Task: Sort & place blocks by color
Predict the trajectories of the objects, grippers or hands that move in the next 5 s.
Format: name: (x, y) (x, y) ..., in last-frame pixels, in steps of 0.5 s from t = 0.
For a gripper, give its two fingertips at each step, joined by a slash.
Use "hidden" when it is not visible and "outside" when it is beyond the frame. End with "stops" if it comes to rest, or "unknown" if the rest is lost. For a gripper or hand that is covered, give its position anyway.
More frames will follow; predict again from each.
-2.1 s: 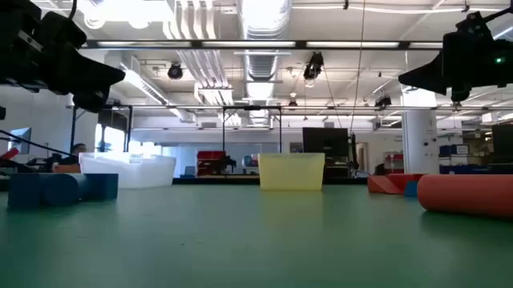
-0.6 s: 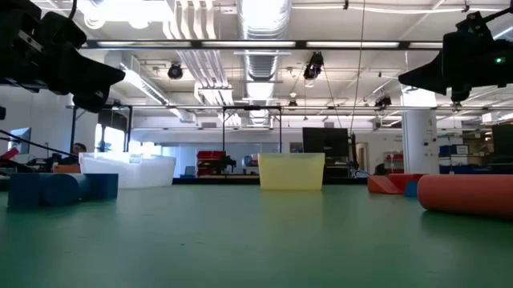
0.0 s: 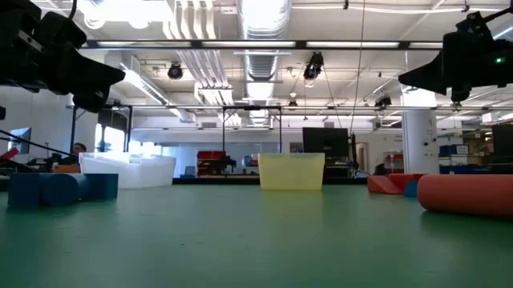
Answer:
blue rectangular block: (100, 186) (100, 186) (100, 186) (100, 186) (100, 186) (100, 186) (100, 186) (100, 186) (100, 186) (100, 186) (126, 161)
robot's left gripper: (122, 85)/(122, 85) (122, 85)/(122, 85) (128, 45)/(128, 45) (129, 18)/(129, 18) (135, 11)/(135, 11) outside (160, 82)/(160, 82) (99, 128)/(99, 128) (119, 150)/(105, 152) (112, 169)/(92, 177) (113, 173)/(96, 182)
robot's right gripper: (399, 87)/(400, 88) (399, 87)/(400, 88) (399, 87)/(400, 91) (399, 87)/(400, 91) (398, 83)/(399, 87) (397, 71)/(397, 75) (397, 77)/(397, 81) (397, 83)/(398, 86) stops

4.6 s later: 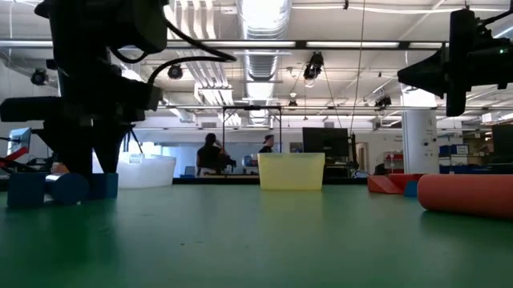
blue rectangular block: (100, 186) (133, 154) (166, 122) (203, 104) (246, 108) (290, 111) (291, 143) (286, 167) (282, 176) (280, 181) (280, 181)
robot's left gripper: (109, 172)/(89, 181) (112, 174)/(98, 181) (127, 157)/(119, 160) (219, 66)/(220, 61) (270, 50)/(274, 46) (291, 94)/(293, 95) (279, 148)/(280, 150) (278, 157)/(279, 159) (278, 156)/(280, 160) (282, 132)/(286, 135) (305, 58)/(307, 53)

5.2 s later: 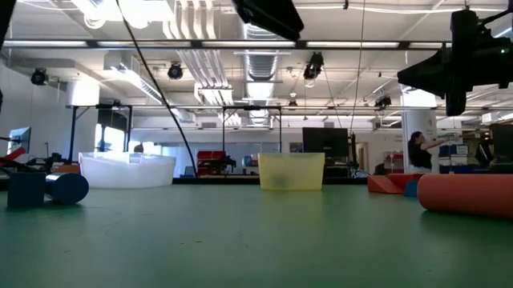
red rectangular block: (408, 183) (408, 183) (408, 183) (408, 183) (408, 183) (408, 183) (408, 183) (408, 183) (415, 175) (360, 84) (323, 25)
robot's left gripper: (290, 37)/(293, 29) (248, 20)/(248, 2) (229, 27)/(229, 13) (229, 28)/(230, 14) (229, 29)/(230, 16) (229, 30)/(230, 17) (229, 31)/(230, 19) (229, 32)/(230, 19) (229, 32)/(230, 19) (235, 23)/(237, 7) outside
robot's right gripper: (397, 86)/(398, 89) (396, 88)/(397, 91) (384, 68)/(384, 72) (361, 82)/(362, 86) (374, 124)/(378, 125) (400, 163)/(412, 161) (397, 178)/(421, 172) (404, 183)/(420, 178) (416, 176)/(426, 173) (358, 87)/(365, 91) outside

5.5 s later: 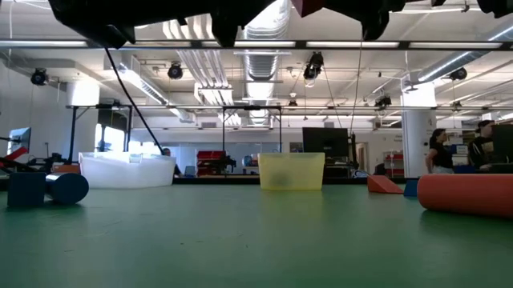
red rectangular block: (307, 1) (305, 1) (305, 13) (239, 68) (173, 122) (135, 162) (137, 174) (137, 177) stops
robot's left gripper: outside outside outside (200, 105)/(206, 106) (139, 131)/(146, 133) (132, 143)/(138, 145) (130, 144)/(141, 148) (156, 117)/(166, 116) (195, 70)/(202, 60) (201, 69)/(207, 58) (202, 67)/(208, 57)
robot's right gripper: outside outside outside outside/(325, 8) outside/(322, 17) outside/(322, 18) outside/(323, 19) (330, 40)/(337, 63) (372, 109)/(387, 120) (431, 152)/(406, 143) (435, 184)/(408, 173)

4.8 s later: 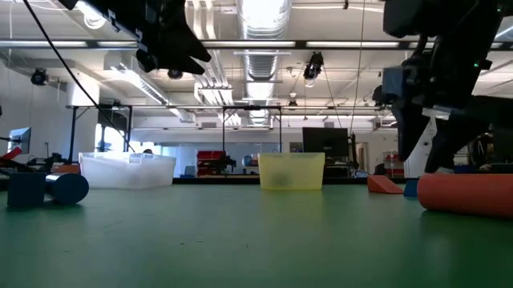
blue wedge block: (416, 190) (416, 190) (414, 190) (370, 155) (297, 98) (281, 142) (280, 162) (281, 174) (281, 181) stops
robot's left gripper: (201, 69)/(207, 58) (202, 67)/(208, 57) (202, 67)/(208, 57) (210, 59)/(215, 47) (218, 45)/(222, 28) (217, 46)/(222, 28) (217, 47)/(222, 30) (219, 50)/(223, 31) (223, 63)/(227, 40) (225, 59)/(229, 36) (227, 53)/(230, 34)
robot's right gripper: (429, 173)/(404, 162) (435, 194)/(407, 183) (430, 197)/(409, 190) (392, 165)/(379, 162) (294, 98)/(297, 97) (278, 144)/(282, 141) (277, 152)/(284, 146) (290, 112)/(297, 112) (301, 43)/(305, 62) outside/(345, 37) (463, 75)/(481, 98)

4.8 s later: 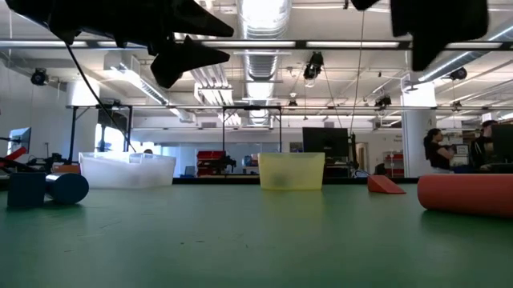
red cylinder: (471, 195) (470, 195) (462, 194) (434, 194) (326, 86) (282, 6) hidden hidden hidden hidden (268, 49)
robot's left gripper: (226, 55)/(229, 34) (227, 52)/(230, 33) (226, 49)/(229, 31) (226, 50)/(229, 31) (227, 40)/(227, 18) (225, 10)/outside outside outside outside (284, 0)/outside (248, 84)/(252, 71)
robot's right gripper: (409, 38)/(427, 69) (480, 141)/(501, 145) (464, 212)/(484, 200) (409, 204)/(419, 200) (308, 80)/(317, 84) outside outside outside outside outside outside

